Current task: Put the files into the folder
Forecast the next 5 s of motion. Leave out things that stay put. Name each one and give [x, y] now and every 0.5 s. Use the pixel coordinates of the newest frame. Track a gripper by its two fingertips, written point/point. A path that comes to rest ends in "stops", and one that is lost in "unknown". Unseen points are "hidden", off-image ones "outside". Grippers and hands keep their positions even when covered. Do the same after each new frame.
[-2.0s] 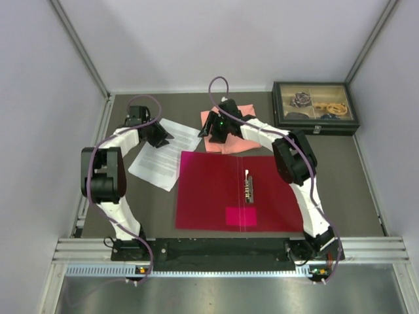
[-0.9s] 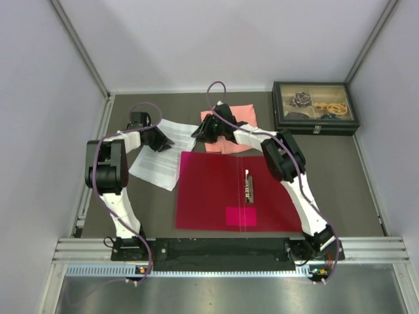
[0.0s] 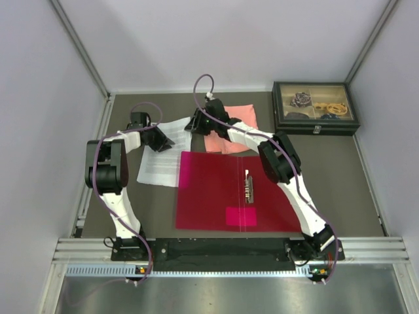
white sheet with dense text: [166, 153] [166, 153] [166, 154] [168, 154] [168, 155] [168, 156] [168, 156] [167, 156] [167, 155] [167, 154] [195, 142]
robot's left gripper: [171, 146]/[174, 143] [171, 146]/[174, 143] [171, 146]/[174, 143] [171, 146]/[174, 144] [171, 147]/[174, 143] [170, 148]/[174, 144] [170, 148]/[174, 144] [170, 148]/[174, 144] [170, 148]/[174, 144] [168, 148]/[174, 143] [142, 106]/[155, 100]
robot's right gripper: [185, 129]/[190, 130] [184, 130]/[188, 131] [184, 131]/[191, 132] [180, 125]/[188, 126] [182, 126]/[194, 127] [182, 118]/[192, 121] [180, 120]/[187, 124] [180, 121]/[183, 123] [179, 127]/[182, 128] [179, 130]/[179, 130] [164, 101]/[164, 101]

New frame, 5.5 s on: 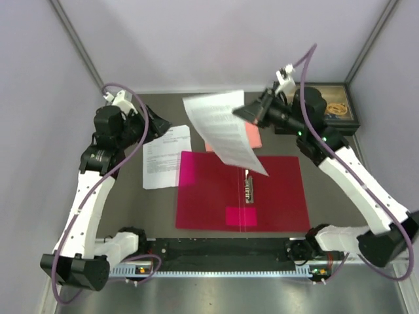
white sheet with dense text: [223, 130] [267, 199] [283, 208] [279, 206] [276, 205] [274, 199] [275, 195] stops
robot's left gripper: [159, 128]/[171, 123] [219, 161]/[231, 161] [228, 173]/[239, 173] [230, 173]/[240, 173] [231, 178]/[240, 177] [231, 177]/[241, 177] [231, 178]/[241, 177] [231, 178]/[241, 177] [231, 178]/[241, 177] [229, 177]/[240, 177] [174, 133]/[185, 127]
robot's right gripper: [234, 112]/[234, 112] [291, 173]/[291, 173] [298, 175]/[298, 175] [288, 172]/[296, 176] [289, 179]/[289, 179] [290, 174]/[290, 174] [288, 169]/[288, 169] [289, 166]/[289, 166] [287, 167]/[287, 167] [284, 163]/[293, 166] [294, 136]/[316, 142]

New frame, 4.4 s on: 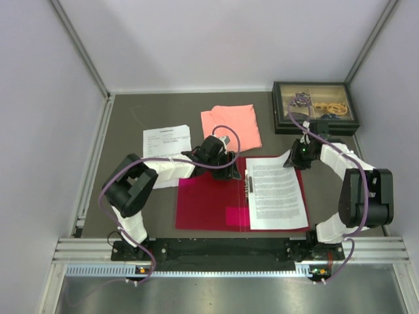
white printed form with heading: [167, 157] [167, 157] [167, 157] [167, 157] [167, 156] [168, 153] [167, 146] [163, 130] [166, 99] [237, 146] [275, 176]
robot's left gripper: [231, 178]/[241, 177] [194, 140]/[205, 135] [150, 146]/[160, 135] [152, 158]/[160, 148] [151, 163]/[159, 154] [153, 159]/[160, 150] [153, 159]/[160, 149] [141, 142]/[152, 133] [154, 157]/[165, 148] [199, 172]/[210, 168] [228, 183]/[240, 180]
robot's right gripper: [285, 166]/[288, 167] [297, 149]/[319, 156] [223, 103]/[243, 106] [188, 135]/[202, 134] [179, 136]/[192, 137] [169, 138]/[181, 140] [169, 141]/[171, 142] [165, 129]/[165, 129] [166, 88]/[166, 88] [246, 132]/[246, 132] [277, 171]/[277, 171]

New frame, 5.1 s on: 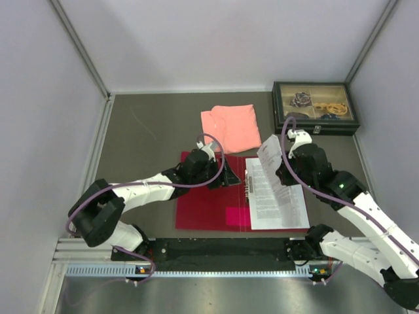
white printed form with heading: [278, 179] [278, 186] [277, 190] [276, 192] [275, 192] [274, 192] [274, 191] [275, 192] stops
robot's left gripper: [229, 183]/[241, 180] [235, 176]/[246, 174] [234, 177]/[246, 174] [235, 178]/[247, 175] [236, 180]/[247, 177] [237, 180]/[248, 177] [236, 181]/[247, 178] [235, 181]/[246, 178] [217, 173]/[230, 172] [193, 188]/[207, 186] [197, 188]/[212, 186]
robot's right gripper: [277, 171]/[277, 171] [288, 175]/[288, 175] [289, 179]/[289, 179] [293, 182]/[293, 182] [293, 178]/[293, 178] [286, 180]/[286, 180] [284, 178]/[284, 178] [280, 177]/[295, 182] [281, 154]/[303, 159] [238, 159]/[252, 159] [236, 164]/[249, 165]

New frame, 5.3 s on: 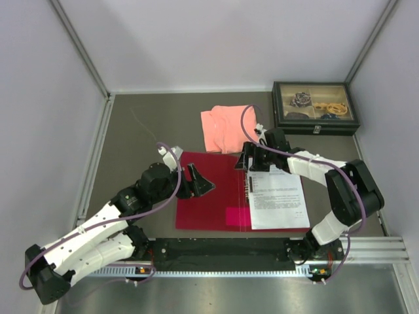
robot's left gripper: [200, 186]/[214, 185] [200, 186]/[214, 185] [200, 186]/[214, 184] [201, 187]/[215, 186] [205, 187]/[221, 185] [217, 188]/[230, 187] [219, 187]/[231, 186] [222, 183]/[235, 182] [231, 178]/[237, 178] [231, 182]/[232, 182] [231, 181]/[231, 181]
robot's right gripper: [235, 168]/[249, 169] [234, 172]/[246, 173] [231, 170]/[242, 170] [231, 179]/[241, 179] [250, 178]/[265, 183] [246, 183]/[253, 189] [243, 181]/[247, 187] [244, 184]/[246, 186] [246, 188]/[246, 188] [248, 192]/[248, 192] [251, 194]/[251, 194]

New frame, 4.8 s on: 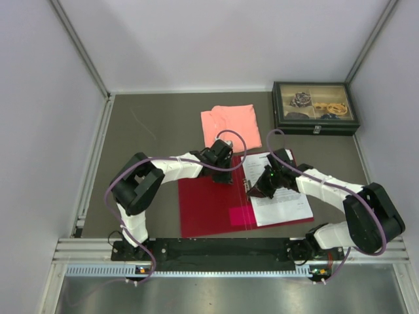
white printed form with heading: [276, 188] [276, 183] [276, 180] stops
robot's left gripper: [231, 182]/[232, 182] [231, 181]/[231, 181] [233, 180]/[233, 180] [234, 180]/[234, 180] [242, 187]/[243, 187] [243, 188]/[243, 188] [243, 188]/[243, 188] [238, 189]/[239, 189] [212, 180]/[230, 181] [172, 208]/[189, 197] [194, 205]/[195, 204]
robot's right gripper: [249, 194]/[249, 194] [252, 195]/[252, 195] [254, 193]/[254, 193] [255, 193]/[255, 193] [253, 192]/[253, 192] [256, 191]/[256, 191] [255, 193]/[255, 193] [258, 191]/[259, 192] [248, 176]/[265, 177] [233, 176]/[251, 173] [233, 178]/[250, 176]

